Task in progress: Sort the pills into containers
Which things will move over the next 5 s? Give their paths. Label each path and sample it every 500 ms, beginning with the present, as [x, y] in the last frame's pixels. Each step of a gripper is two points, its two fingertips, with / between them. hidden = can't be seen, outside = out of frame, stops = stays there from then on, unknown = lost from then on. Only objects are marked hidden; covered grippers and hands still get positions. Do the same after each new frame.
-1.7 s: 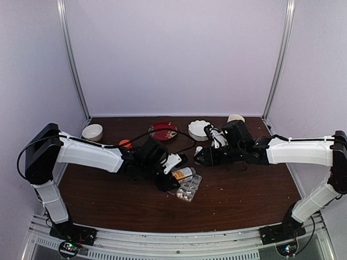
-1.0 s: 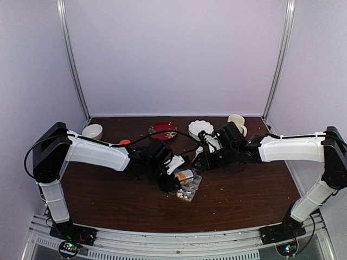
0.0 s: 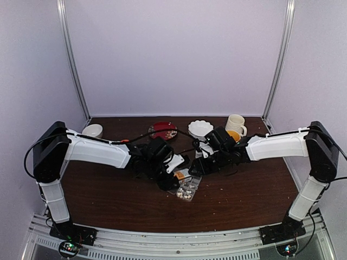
grey bottle cap: [193, 171] [198, 167] [202, 164] [213, 166] [215, 169] stops
robot's right gripper: [190, 172]/[199, 170] [195, 162]/[204, 160] [197, 167]/[205, 165] [210, 168]/[218, 166] [212, 170]/[221, 168] stops

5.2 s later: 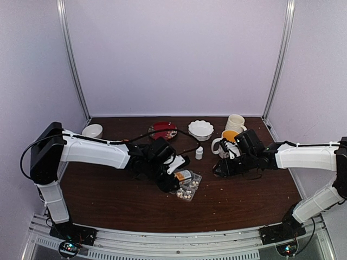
pill bottle with orange and white label: [182, 177] [181, 177] [180, 176] [179, 176] [179, 177] [180, 175] [179, 178] [178, 175] [161, 158] [156, 145] [169, 144]
grey bottle cap: [217, 170] [217, 170] [217, 170] [216, 170] [216, 170] [216, 170] [216, 169] [215, 167] [214, 159] [215, 145] [210, 136]
robot's left gripper: [172, 180]/[178, 188] [170, 181]/[176, 188] [170, 180]/[176, 188] [169, 180]/[176, 188] [169, 181]/[176, 188] [170, 179]/[176, 186] [170, 181]/[176, 188] [170, 178]/[176, 186] [162, 160]/[168, 169] [150, 137]/[156, 149] [171, 149]/[173, 164]
robot's right gripper: [214, 171]/[223, 169] [214, 171]/[223, 169] [214, 171]/[223, 169] [214, 172]/[222, 170] [213, 172]/[222, 170] [213, 171]/[222, 170] [212, 170]/[221, 169] [212, 168]/[220, 166] [212, 161]/[218, 157] [209, 147]/[212, 142] [214, 139]/[211, 129]

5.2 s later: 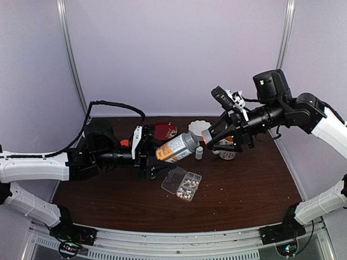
pill bottle with orange and white label: [177, 148] [182, 157] [185, 162] [188, 159] [191, 155] [188, 144] [177, 148] [173, 148] [176, 147] [182, 147] [184, 157]
grey bottle cap: [207, 136] [203, 146] [202, 154] [206, 153] [210, 150] [207, 139] [194, 144] [189, 149] [193, 147] [199, 145] [201, 154]
robot's left gripper: [175, 151]/[175, 165] [180, 161]/[180, 174] [182, 166]/[180, 178] [184, 165]/[180, 173] [190, 164]/[185, 166] [187, 153]/[181, 158] [174, 148]/[173, 163] [170, 141]/[168, 156] [174, 137]/[174, 153] [178, 145]/[179, 160] [181, 159]/[178, 173]
robot's right gripper: [208, 146]/[206, 135] [203, 155]/[202, 143] [202, 164]/[199, 149] [206, 164]/[201, 144] [209, 161]/[205, 142] [205, 151]/[200, 130] [190, 152]/[193, 141] [185, 146]/[190, 154] [188, 136]/[190, 154] [206, 151]/[209, 141] [211, 176]/[209, 140]

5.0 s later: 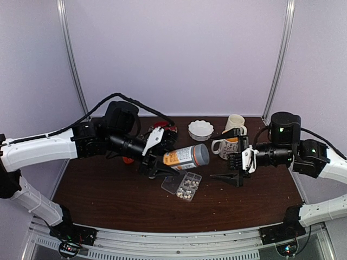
pill bottle with orange and white label: [184, 158] [185, 164] [184, 168] [184, 168] [183, 169] [180, 169] [181, 172] [191, 174] [209, 176] [228, 177] [229, 177]
grey bottle cap: [201, 154] [202, 161] [201, 167] [201, 167] [199, 168] [196, 167] [196, 170] [203, 171] [217, 171] [231, 170] [232, 169]
robot's left gripper: [181, 159]/[178, 173] [181, 166]/[178, 179] [180, 170]/[176, 183] [180, 171]/[176, 183] [179, 172]/[175, 184] [175, 171]/[171, 183] [173, 176]/[169, 188] [178, 151]/[177, 178] [157, 141]/[164, 166] [143, 139]/[159, 155] [148, 149]/[160, 157]
robot's right gripper: [211, 176]/[209, 140] [207, 172]/[204, 143] [204, 176]/[199, 158] [203, 178]/[197, 158] [203, 176]/[197, 159] [195, 177]/[193, 160] [189, 180]/[192, 169] [203, 179]/[208, 168] [230, 176]/[237, 167] [229, 176]/[236, 168] [225, 172]/[236, 160]

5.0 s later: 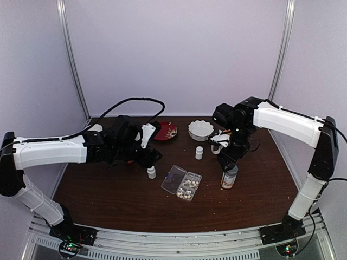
robot's left gripper: [149, 148]/[161, 156] [159, 156]/[160, 157] [164, 161]/[164, 161] [167, 164]/[167, 165] [171, 173]/[171, 173] [180, 169]/[181, 169] [183, 177]/[187, 179] [184, 177]/[190, 180] [181, 174]/[187, 178] [175, 176]/[185, 181] [177, 180]/[188, 186]
robot's right gripper: [225, 170]/[236, 158] [211, 180]/[217, 174] [202, 188]/[202, 188] [200, 193]/[200, 193] [198, 194]/[198, 194] [197, 192]/[197, 192] [198, 192]/[198, 192] [201, 187]/[201, 187] stops

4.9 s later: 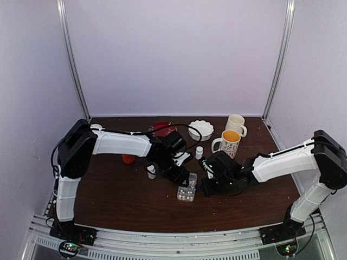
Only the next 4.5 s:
robot's left gripper: [177, 181]/[188, 186] [178, 181]/[188, 185] [180, 182]/[187, 185] [181, 182]/[187, 185] [174, 162]/[187, 169] [102, 104]/[123, 108] [71, 131]/[92, 132] [66, 140]/[86, 140] [71, 140]/[90, 142] [72, 137]/[90, 138]
robot's right gripper: [202, 188]/[202, 188] [201, 186]/[201, 186] [200, 189]/[200, 189] [197, 189]/[197, 189] [194, 155]/[199, 154] [241, 110]/[264, 108] [261, 128]/[282, 127] [261, 137]/[281, 137] stops

